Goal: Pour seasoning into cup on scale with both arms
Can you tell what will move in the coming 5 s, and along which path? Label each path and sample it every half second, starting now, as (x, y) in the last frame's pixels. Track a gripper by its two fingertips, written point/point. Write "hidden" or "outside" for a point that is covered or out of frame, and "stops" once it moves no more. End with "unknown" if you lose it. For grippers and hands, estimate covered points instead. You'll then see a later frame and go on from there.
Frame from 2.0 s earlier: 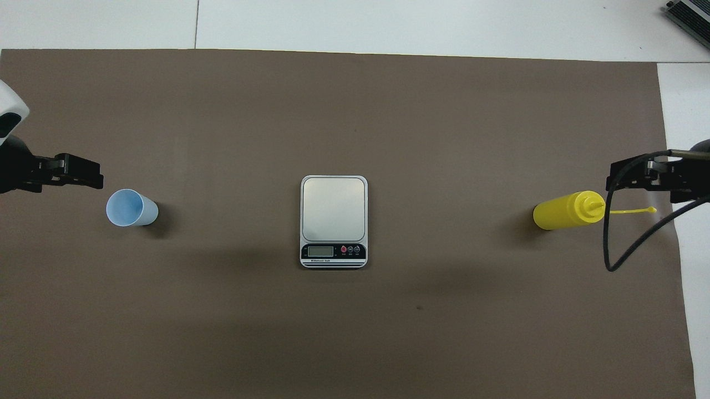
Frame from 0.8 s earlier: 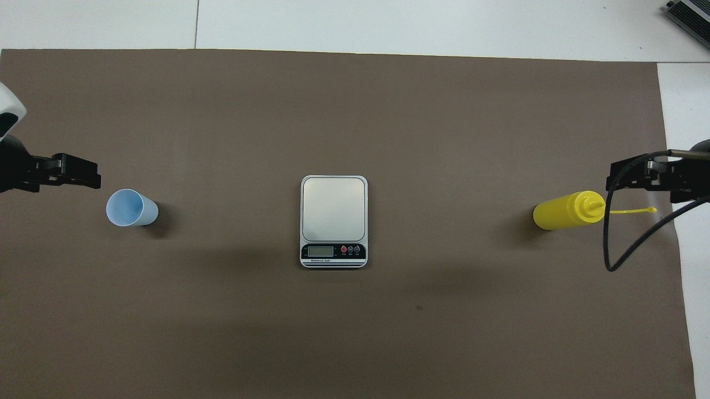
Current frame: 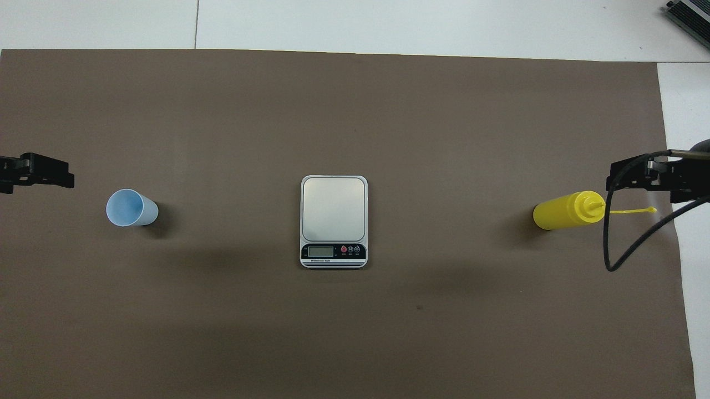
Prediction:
robot's left gripper: (101, 199)/(54, 205) (114, 211)/(70, 216) (116, 212)/(72, 217) (119, 212)/(76, 216) (124, 213)/(82, 217) (123, 214)/(89, 217) (117, 215)/(98, 216) (116, 214)/(101, 216) (117, 212)/(104, 213) (115, 212)/(108, 213) (112, 212)/(111, 212)

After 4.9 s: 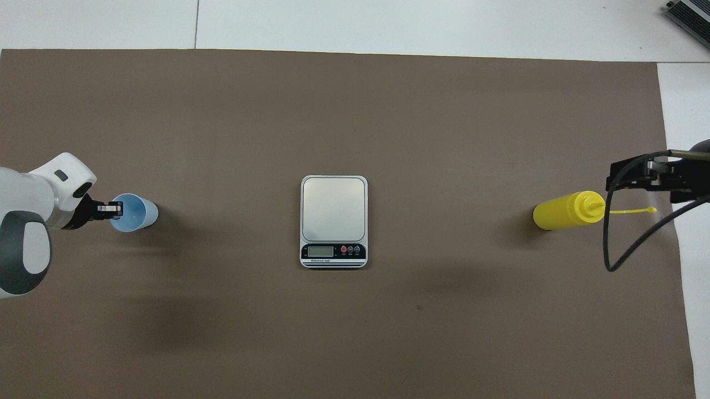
light blue cup: (133, 213) (133, 211) (144, 197) (194, 183) (262, 192) (285, 198) (310, 195) (319, 192) stops
robot's left gripper: (112, 212)/(111, 212) (111, 207)/(110, 207) (146, 187)/(144, 187) (211, 198)/(210, 198) (248, 201)/(246, 202) (282, 204)/(281, 205) (301, 201)/(300, 202) (305, 195)/(304, 196) (306, 196)/(305, 197) (306, 198)/(305, 199) (309, 194)/(300, 201)

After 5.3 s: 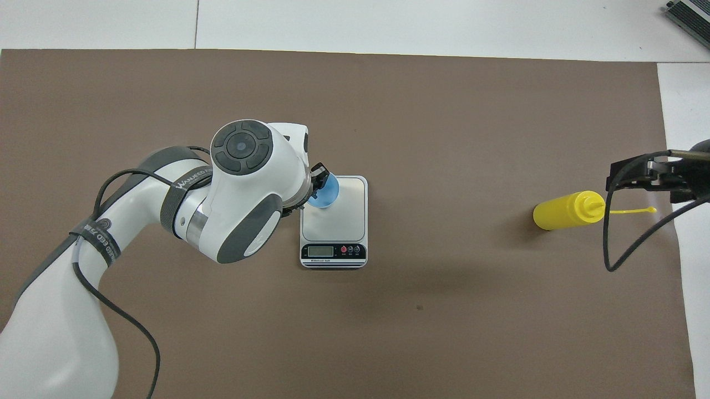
robot's left gripper: (308, 192)/(297, 202) (305, 189)/(292, 199) (277, 184)/(261, 193) (158, 172)/(133, 180) (30, 186)/outside (59, 205)/(19, 209) (75, 191)/(25, 194) (88, 180)/(35, 184) (89, 178)/(28, 182) (85, 177)/(24, 182) (82, 177)/(21, 183)
robot's right gripper: (672, 195)/(611, 184) (678, 195)/(617, 184) (674, 196)/(615, 190) (672, 208)/(625, 217) (675, 213)/(638, 230) (675, 218)/(645, 241) (657, 216)/(632, 243) (628, 212)/(608, 240) (607, 207)/(588, 236) (569, 201)/(552, 230) (561, 192)/(544, 221)

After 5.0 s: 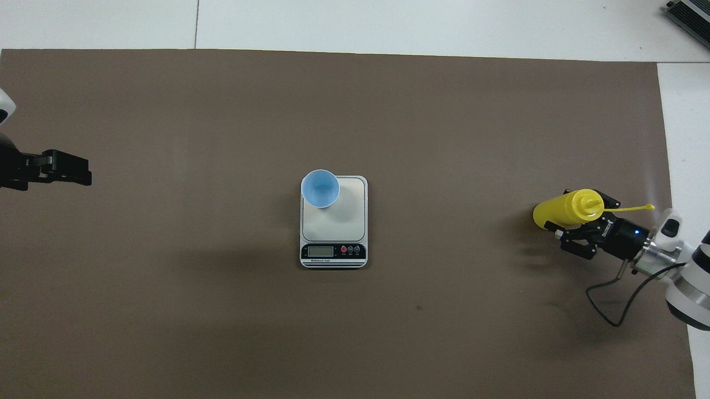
yellow squeeze bottle: (568, 209) (568, 207) (567, 198) (563, 179) (549, 165) (519, 153) (473, 152) (438, 157) (414, 163) (399, 169) (395, 170)
robot's right gripper: (561, 192)/(544, 221) (557, 190)/(544, 210) (554, 182)/(543, 201) (548, 163)/(536, 183) (534, 153)/(523, 169) (505, 142)/(493, 159) (467, 144)/(453, 161) (443, 145)/(430, 164) (424, 148)/(415, 165) (396, 154)/(390, 172) (396, 148)/(394, 166)

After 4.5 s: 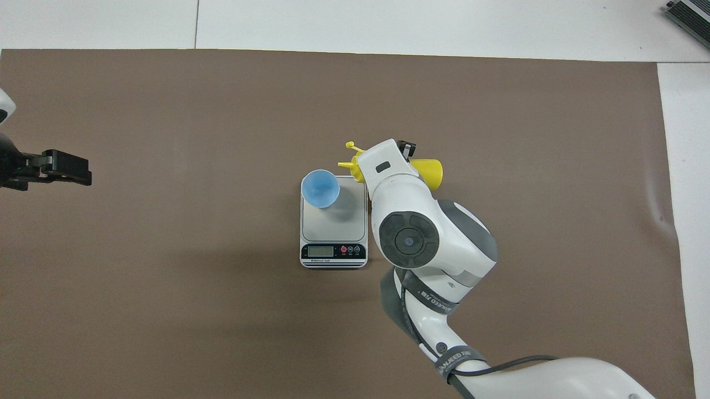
yellow squeeze bottle: (397, 171) (395, 170) (393, 170) (389, 171) (386, 173) (386, 174) (384, 178) (390, 170) (396, 165) (398, 166) (403, 157)
robot's right gripper: (394, 154)/(389, 171) (396, 149)/(394, 166) (392, 152)/(392, 170) (391, 148)/(392, 165) (385, 154)/(387, 169) (387, 154)/(390, 169) (386, 157)/(389, 171) (389, 154)/(392, 169) (402, 141)/(400, 157) (400, 149)/(394, 166) (407, 141)/(396, 158)

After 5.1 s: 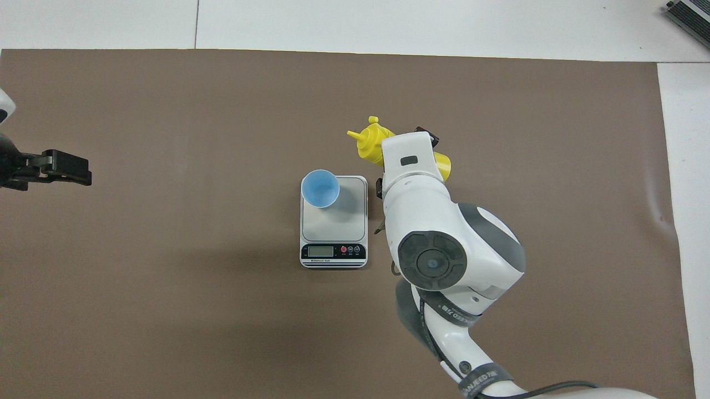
yellow squeeze bottle: (403, 154) (411, 146) (438, 135) (487, 130) (523, 145) (548, 166) (564, 184) (567, 193) (556, 199) stops
robot's right gripper: (408, 139)/(395, 155) (422, 127)/(407, 142) (449, 115)/(433, 131) (482, 115)/(467, 131) (522, 136)/(509, 151) (536, 153)/(525, 169) (547, 171)/(538, 186) (551, 181)/(543, 196) (538, 187)/(531, 202) (538, 185)/(529, 206) (550, 176)/(534, 211)

